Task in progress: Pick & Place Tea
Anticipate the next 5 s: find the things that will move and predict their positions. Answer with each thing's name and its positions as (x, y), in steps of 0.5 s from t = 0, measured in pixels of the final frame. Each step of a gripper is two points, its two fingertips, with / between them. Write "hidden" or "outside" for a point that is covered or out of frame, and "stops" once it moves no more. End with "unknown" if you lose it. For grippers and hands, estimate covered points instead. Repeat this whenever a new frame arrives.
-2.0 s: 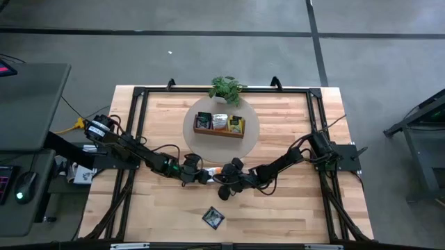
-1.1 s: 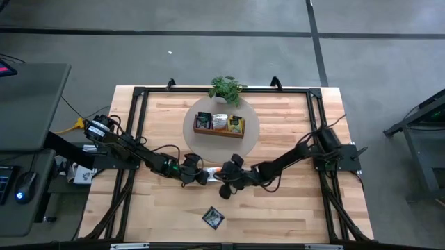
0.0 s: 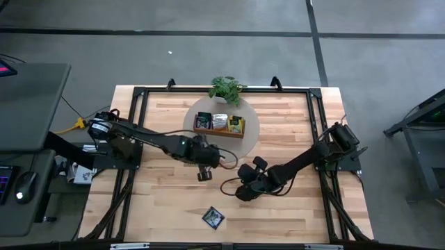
white and orange tea packet: (220, 162) hidden hidden hidden hidden hidden hidden (220, 122) stops
robot's left gripper: (211, 159)/(211, 159) (212, 139)/(212, 139) (212, 122)/(212, 122) (214, 122)/(214, 122) (216, 123)/(216, 123) (217, 125)/(216, 125) (219, 114)/(216, 122) (203, 137)/(204, 146) (195, 173)/(196, 182) (199, 185)/(199, 194) (202, 192)/(203, 200)
robot's right gripper: (239, 175)/(239, 175) (242, 179)/(242, 179) (241, 179)/(241, 179) (241, 178)/(241, 178) (241, 178)/(241, 178) (240, 179)/(240, 179) (240, 180)/(240, 180) (238, 188)/(238, 188) (226, 201)/(226, 201) (216, 218)/(216, 218) (218, 221)/(218, 221)

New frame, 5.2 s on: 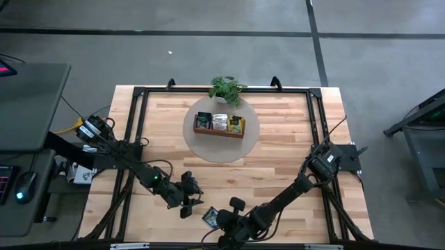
dark tea packet: (213, 218) (213, 218) (211, 217) (210, 215) (209, 210) (208, 209) (207, 209) (206, 201) (205, 188) hidden hidden
robot's left gripper: (203, 194)/(203, 202) (204, 195)/(204, 203) (199, 198)/(201, 205) (198, 201)/(201, 206) (200, 207)/(203, 212) (203, 209)/(205, 212) (203, 210)/(203, 210) (201, 207)/(201, 207) (200, 173)/(200, 173) (196, 137)/(196, 137) (195, 117)/(195, 117)
robot's right gripper: (218, 221)/(218, 221) (219, 220)/(219, 220) (218, 219)/(218, 219) (218, 215)/(218, 215) (216, 211)/(216, 211) (215, 209)/(215, 209) (215, 210)/(215, 210) (226, 201)/(226, 201) (245, 194)/(245, 194) stops

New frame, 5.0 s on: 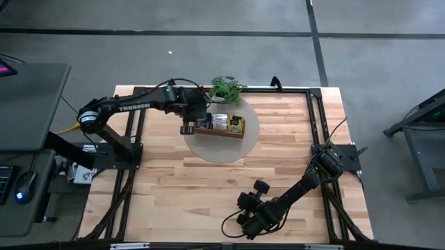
robot's left gripper: (195, 117)/(195, 117) (196, 121)/(196, 121) (198, 122)/(198, 123) (197, 116)/(196, 122) (192, 111)/(193, 118) (184, 127)/(185, 133) (188, 131)/(188, 137) (187, 130)/(187, 136) (186, 132)/(187, 138) (182, 134)/(182, 142) (181, 134)/(181, 141)
robot's right gripper: (242, 194)/(242, 194) (242, 194)/(242, 194) (242, 194)/(242, 194) (242, 194)/(242, 194) (244, 185)/(244, 185) (258, 151)/(258, 151) (274, 134)/(274, 134) (275, 137)/(275, 137) (274, 138)/(274, 138) (275, 133)/(275, 133) (275, 133)/(275, 133)

